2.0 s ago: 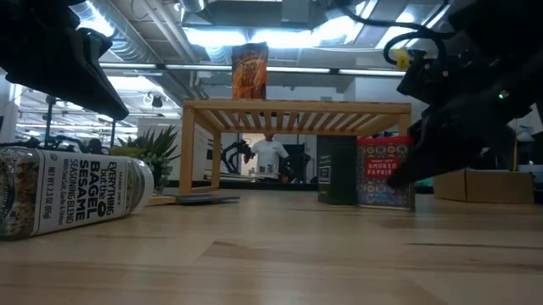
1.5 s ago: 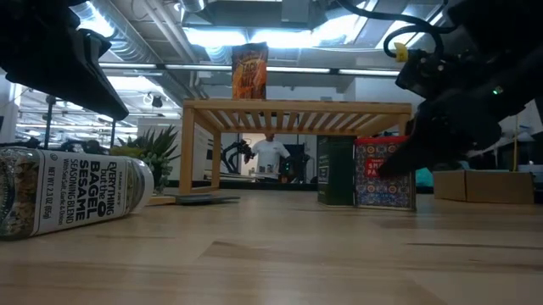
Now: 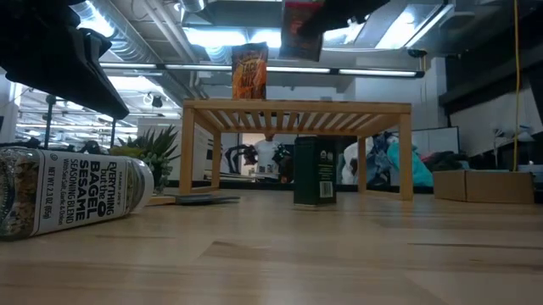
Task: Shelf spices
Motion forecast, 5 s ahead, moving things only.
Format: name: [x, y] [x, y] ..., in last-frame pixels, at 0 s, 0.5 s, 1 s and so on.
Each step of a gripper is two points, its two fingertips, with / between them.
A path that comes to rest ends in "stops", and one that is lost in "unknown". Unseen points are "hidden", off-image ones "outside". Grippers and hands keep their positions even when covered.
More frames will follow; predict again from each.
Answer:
red smoked paprika tin: [301, 30] [297, 60] [299, 81] [302, 87] [299, 89] stops
robot's left gripper: [125, 113]/[125, 113] [126, 112]/[126, 112] [153, 111]/[153, 111] [157, 109]/[157, 109] [157, 109]/[157, 109] [157, 109]/[157, 109] [157, 109]/[157, 109] [150, 86]/[150, 86] [118, 58]/[118, 58] [83, 36]/[83, 36] [104, 64]/[104, 64]
robot's right gripper: [301, 26]/[304, 26] [306, 54]/[307, 58] [297, 78]/[298, 80] [302, 78]/[301, 82] [302, 82]/[303, 89] [302, 82]/[305, 90] [338, 57]/[332, 72] outside/[385, 31] outside/[418, 31] [439, 64]/[398, 83] [395, 85]/[376, 111]

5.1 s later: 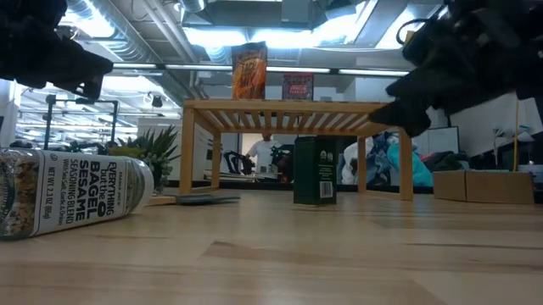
green black pepper tin: [315, 171] [315, 171] [305, 171] [294, 171] [283, 170] [280, 170] [276, 169] [273, 169] [269, 169] [264, 169] [252, 168]
robot's right gripper: [385, 88]/[369, 113] [345, 165]/[342, 180] [323, 171]/[326, 177] [300, 144]/[305, 149] [302, 174]/[303, 182] [301, 174]/[303, 178] [296, 167]/[299, 163] [277, 150]/[274, 151] [287, 159]/[279, 163] [286, 155]/[283, 157] [282, 131]/[278, 135]

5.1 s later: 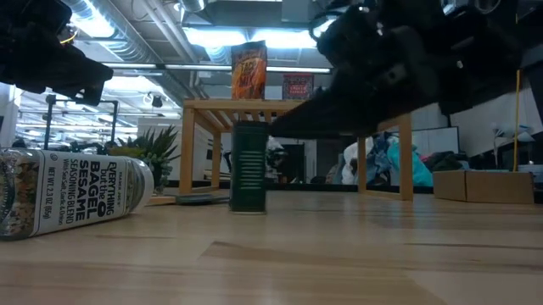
green black pepper tin: [249, 168] [225, 167] [223, 167] [223, 167] [223, 167] [223, 167] [223, 167] [219, 167] [217, 167] stops
robot's left gripper: [108, 74]/[108, 74] [108, 76]/[108, 76] [107, 80]/[107, 80] [107, 80]/[107, 80] [107, 80]/[107, 80] [131, 86]/[131, 86] [128, 90]/[128, 90] stops
robot's right gripper: [271, 121]/[267, 125] [225, 104]/[224, 108] [226, 121]/[225, 123] [223, 126]/[220, 130] [219, 114]/[215, 120] [218, 126]/[215, 130] [221, 129]/[217, 132] [203, 123]/[203, 124] [194, 107]/[196, 109] [217, 76]/[217, 79] [269, 101]/[269, 101]

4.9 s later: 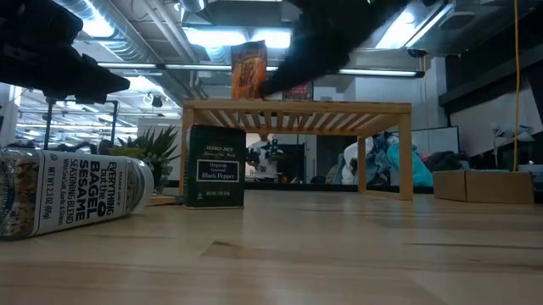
green black pepper tin: [215, 167] [215, 167] [215, 167] [215, 167] [215, 167] [215, 167] [215, 167] [215, 167] [211, 160] [206, 150] [223, 116]
robot's right gripper: [258, 85]/[259, 86] [289, 127]/[287, 127] [273, 139]/[273, 141] [253, 118]/[252, 131] [229, 113]/[225, 136] [227, 125]/[228, 146] [226, 126]/[229, 148] [225, 128]/[228, 143] [224, 128]/[226, 137] [220, 114]/[222, 123] [231, 86]/[233, 95]

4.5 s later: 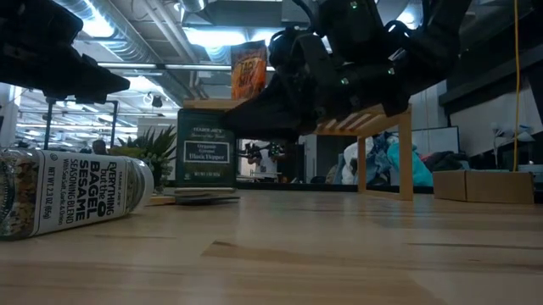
green black pepper tin: [206, 150] [223, 116] [243, 86] [268, 62] [305, 53] [309, 72] [314, 81] [314, 81] [314, 81] [314, 81] hidden
robot's right gripper: [220, 114]/[222, 123] [231, 86]/[233, 95] [253, 56]/[256, 63] [278, 32]/[281, 37] [314, 26]/[319, 30] [320, 48]/[323, 52] [319, 56]/[323, 62] [321, 34]/[325, 41] outside outside/[318, 8] [257, 51]/[252, 66]

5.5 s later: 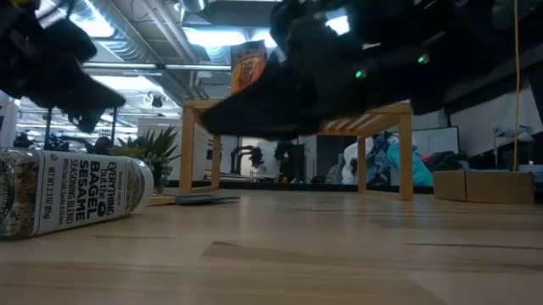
bagel seasoning jar: [70, 192] [70, 192] [70, 192] [86, 194] [105, 195] [107, 195] [107, 195] [110, 195] [122, 193] [121, 189] [142, 186]
robot's left gripper: [123, 104]/[123, 104] [81, 142]/[81, 142] [51, 151]/[51, 151] [68, 202]/[68, 202] [146, 171]/[146, 171] [103, 107]/[103, 107] outside outside [40, 161]/[40, 161] [50, 171]/[50, 171] [63, 180]/[63, 180]
robot's right gripper: [199, 110]/[207, 119] [197, 130]/[206, 136] [198, 134]/[208, 139] [210, 163]/[218, 166] [226, 193]/[230, 195] [232, 200]/[237, 197] [221, 182]/[229, 180] [218, 178]/[226, 178] [203, 156]/[210, 161] [193, 141]/[201, 150] [180, 102]/[187, 120]

